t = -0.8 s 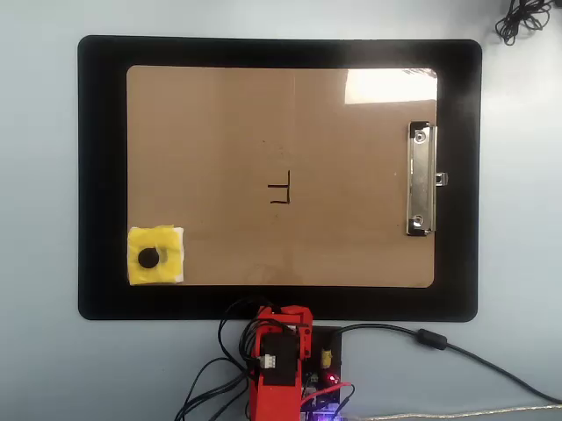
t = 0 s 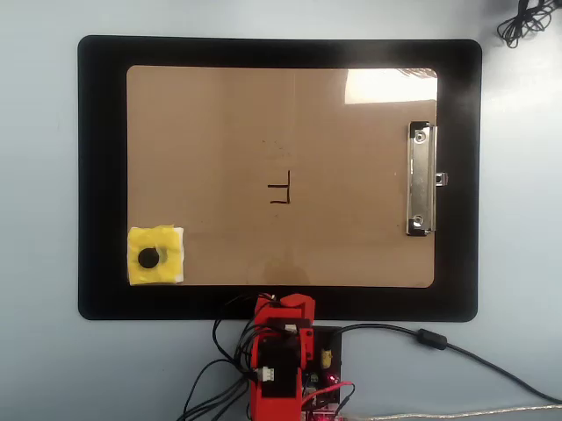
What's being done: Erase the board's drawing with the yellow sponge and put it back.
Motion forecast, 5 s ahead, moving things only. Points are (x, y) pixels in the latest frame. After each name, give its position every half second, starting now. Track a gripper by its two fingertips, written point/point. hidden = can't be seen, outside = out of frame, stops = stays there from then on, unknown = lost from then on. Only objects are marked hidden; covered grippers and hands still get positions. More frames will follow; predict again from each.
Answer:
yellow sponge with black knob: (155, 255) (155, 255) (155, 255) (155, 255) (155, 255) (157, 249) (262, 235) (280, 228) (287, 193) (279, 187) (273, 219)
red robot gripper: (266, 296)/(284, 298) (197, 287)/(220, 273) (128, 278)/(155, 247) (130, 268)/(156, 237) (137, 263)/(156, 239) (139, 254)/(158, 232) (247, 227)/(276, 225) (266, 218)/(293, 219) (273, 183)/(299, 184) (266, 176)/(291, 176) (260, 210)/(285, 209)

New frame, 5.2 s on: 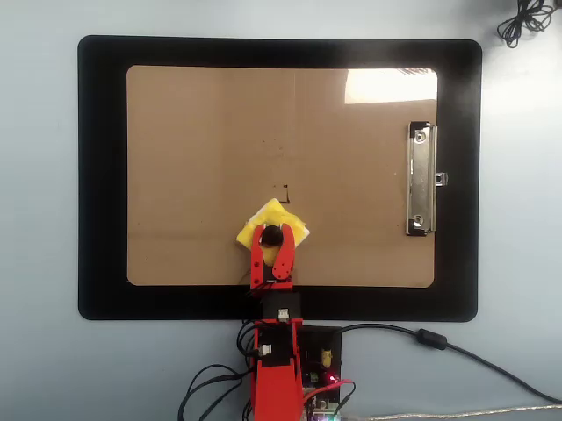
yellow sponge with black knob: (273, 233) (279, 232) (284, 218) (288, 195) (289, 177) (275, 176) (222, 204) (156, 251) (152, 249) (153, 241) (155, 234)
red robot gripper: (260, 225)/(284, 225) (267, 223)/(292, 223) (273, 208)/(297, 209) (277, 184)/(301, 185) (277, 165)/(302, 166) (262, 166)/(287, 164) (207, 195)/(235, 189) (136, 247)/(162, 230) (140, 254)/(168, 235) (163, 260)/(198, 244) (216, 269)/(259, 261)

